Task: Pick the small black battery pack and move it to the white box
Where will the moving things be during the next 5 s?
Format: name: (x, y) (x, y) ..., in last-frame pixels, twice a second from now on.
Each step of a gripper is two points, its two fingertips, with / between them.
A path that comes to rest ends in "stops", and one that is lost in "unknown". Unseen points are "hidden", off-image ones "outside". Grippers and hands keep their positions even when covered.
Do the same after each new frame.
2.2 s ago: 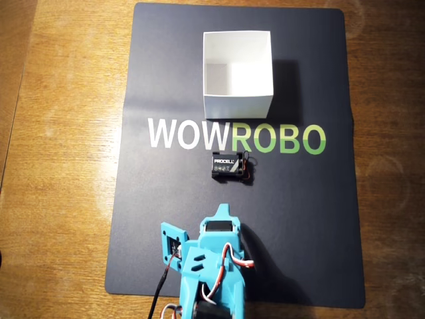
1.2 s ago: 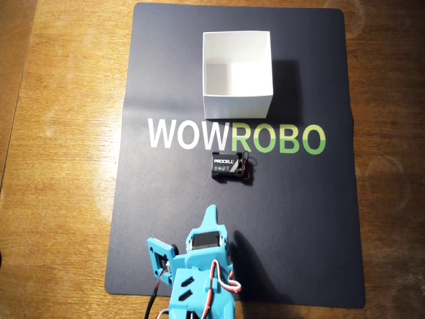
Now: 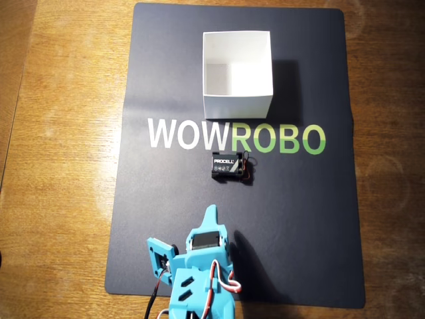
blue robot gripper: (212, 205)/(212, 209) (212, 205)/(212, 209) (212, 205)/(212, 209) (212, 205)/(212, 209) (212, 198)/(212, 202) (218, 178)/(218, 190) (227, 156)/(225, 178) (233, 138)/(230, 168) (233, 139)/(230, 171) (233, 140)/(229, 174) (231, 145)/(228, 180)

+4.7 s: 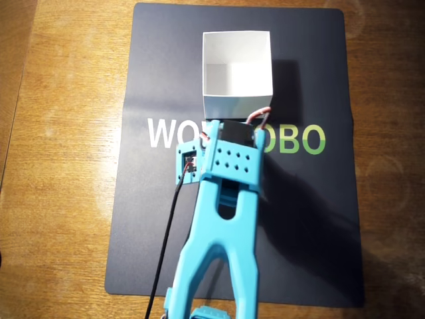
blue robot gripper: (232, 140)/(229, 175) (230, 149)/(228, 183) (229, 155)/(227, 188) (229, 152)/(227, 186) (228, 144)/(227, 179) (228, 141)/(227, 175) (228, 146)/(227, 179) (228, 151)/(227, 181) (228, 154)/(227, 179) (229, 146)/(228, 170) (226, 132)/(226, 156)

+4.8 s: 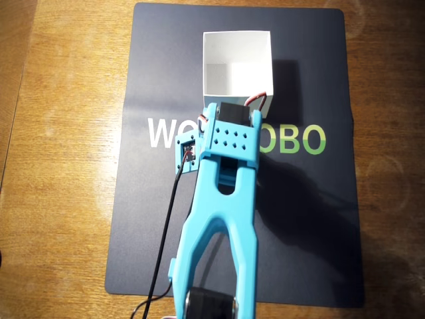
white open box: (238, 74) (238, 74) (238, 74) (238, 74) (238, 74) (238, 74) (238, 74) (239, 62) stops
blue robot gripper: (229, 140)/(228, 163) (222, 121)/(223, 144) (221, 89)/(223, 113) (223, 50)/(226, 75) (228, 38)/(231, 63) (234, 46)/(236, 69) (234, 41)/(236, 72) (234, 8)/(236, 74) (230, 29)/(232, 94) (217, 102)/(219, 154) (215, 159)/(216, 175)

